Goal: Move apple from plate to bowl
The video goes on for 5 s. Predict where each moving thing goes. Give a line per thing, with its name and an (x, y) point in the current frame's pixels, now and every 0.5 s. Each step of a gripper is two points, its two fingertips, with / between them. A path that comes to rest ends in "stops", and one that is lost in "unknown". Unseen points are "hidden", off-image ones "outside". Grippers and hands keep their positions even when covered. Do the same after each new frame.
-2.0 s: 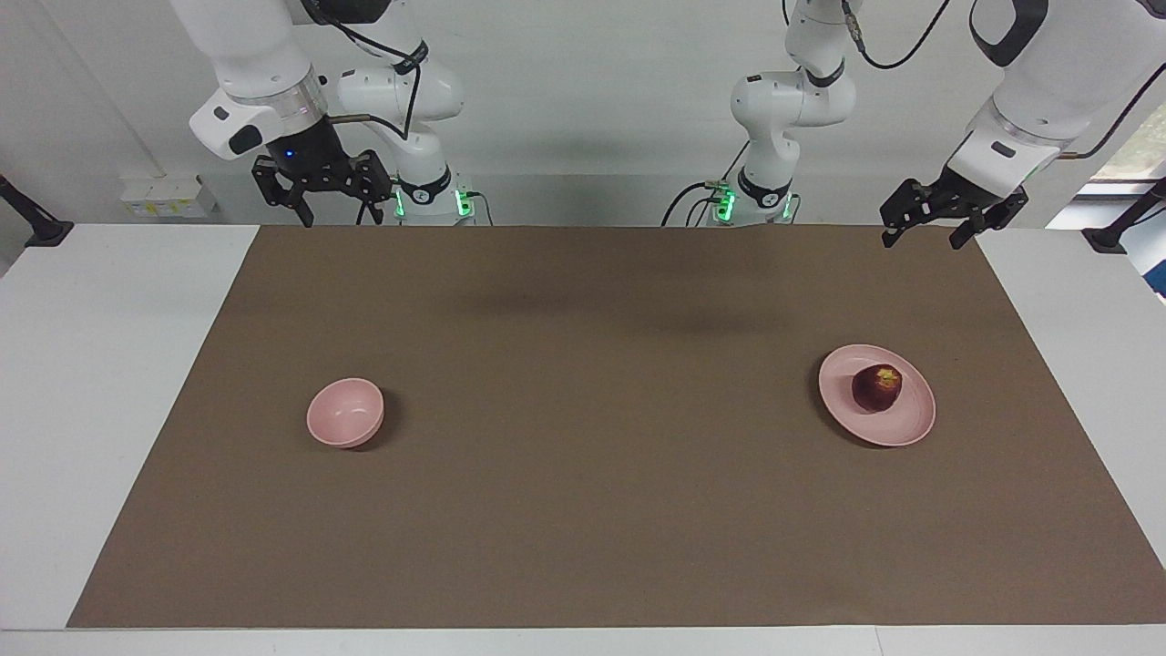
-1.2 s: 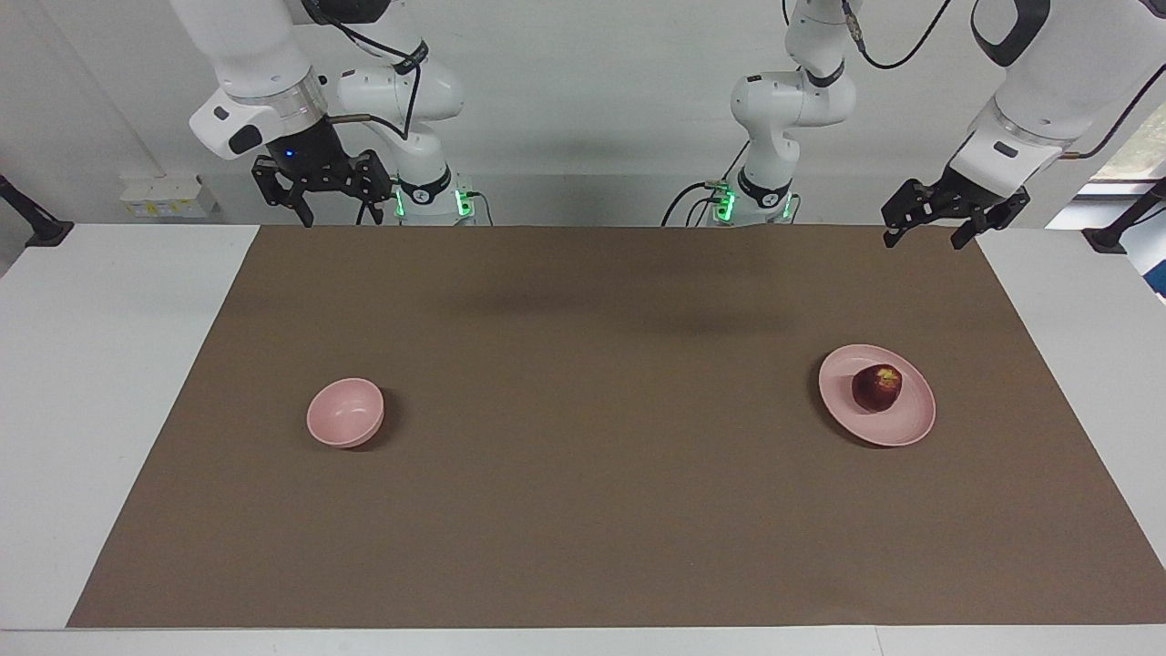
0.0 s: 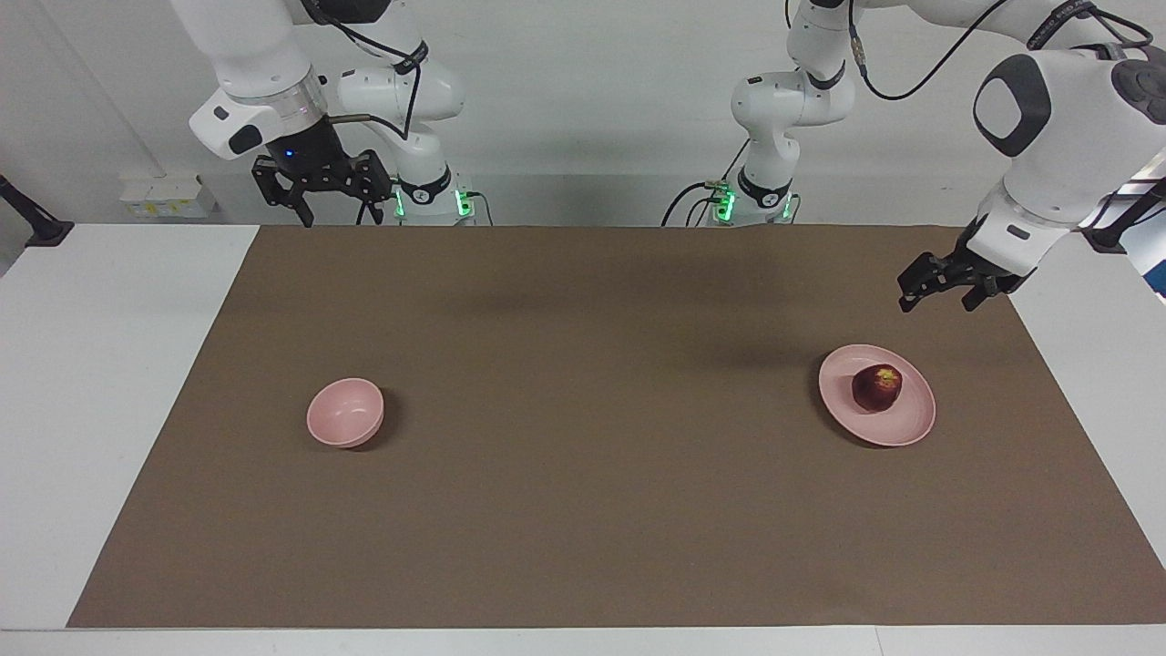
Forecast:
dark red apple: (876, 386) (876, 386) (876, 386) (877, 386) (882, 385) (876, 377) (822, 366) (748, 352) (685, 336) (641, 317) (586, 297)
robot's left gripper: (907, 310)/(965, 308) (893, 359)/(946, 358) (873, 387)/(923, 386) (858, 393)/(906, 391) (860, 394)/(900, 392) (861, 387)/(896, 374) (826, 381)/(852, 364) (719, 366)/(741, 345) (674, 353)/(688, 328) (634, 334)/(644, 306) (573, 312)/(585, 286)
robot's right gripper: (312, 221)/(377, 219) (312, 221)/(377, 219) (312, 221)/(377, 219) (312, 221)/(377, 219) (317, 220)/(382, 217) (367, 237)/(425, 224) (414, 264)/(457, 236) (482, 300)/(514, 268) (516, 320)/(537, 285) (550, 314)/(562, 274) (574, 313)/(584, 274)

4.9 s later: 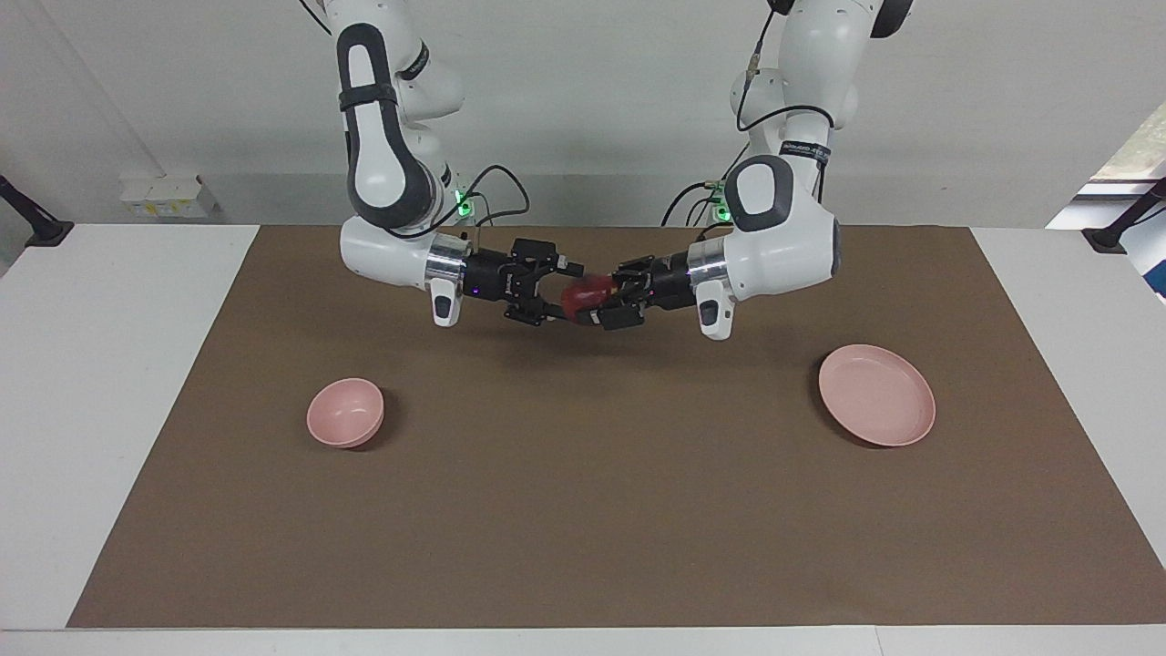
dark red apple: (587, 299) (581, 288) (574, 282) (569, 281) (563, 283) (541, 293) (501, 313) (437, 345) (357, 388) (340, 400) (335, 417)
robot's left gripper: (577, 316)/(590, 289) (572, 305)/(584, 279) (567, 300)/(580, 274) (562, 297)/(575, 272) (560, 297)/(574, 271) (568, 299)/(582, 266) (608, 322)/(632, 295) (680, 361)/(710, 335) (766, 381)/(806, 365) (820, 359)/(871, 347) (851, 356)/(900, 341)
robot's right gripper: (572, 313)/(582, 273) (574, 314)/(584, 275) (575, 313)/(585, 274) (579, 309)/(589, 271) (579, 308)/(588, 273) (546, 317)/(563, 282) (499, 338)/(525, 304) (427, 366)/(458, 332) (342, 415)/(377, 383) (328, 425)/(360, 394) (328, 424)/(363, 389)

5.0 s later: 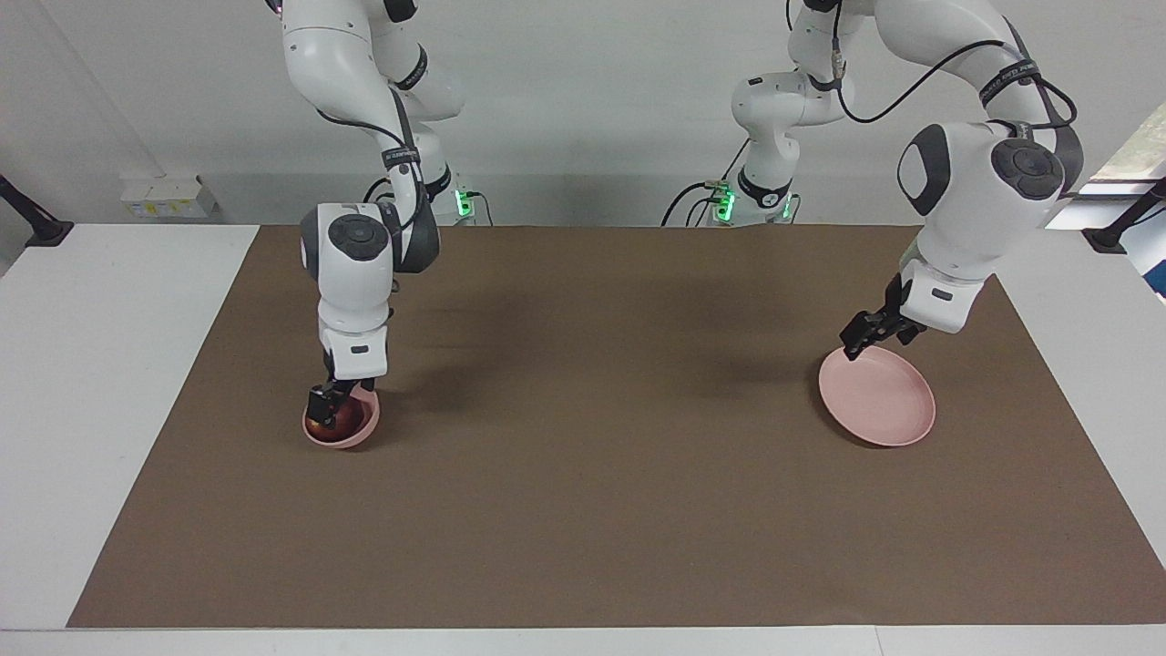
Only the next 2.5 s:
robot's left gripper: (852, 356)/(901, 341) (868, 357)/(915, 340) (861, 356)/(909, 340) (866, 345)/(920, 337) (888, 309)/(946, 308) (895, 287)/(954, 283)
robot's right gripper: (328, 424)/(363, 389) (328, 423)/(364, 389) (337, 389)/(389, 362) (344, 338)/(404, 332) (332, 252)/(394, 250) (309, 237)/(370, 238)

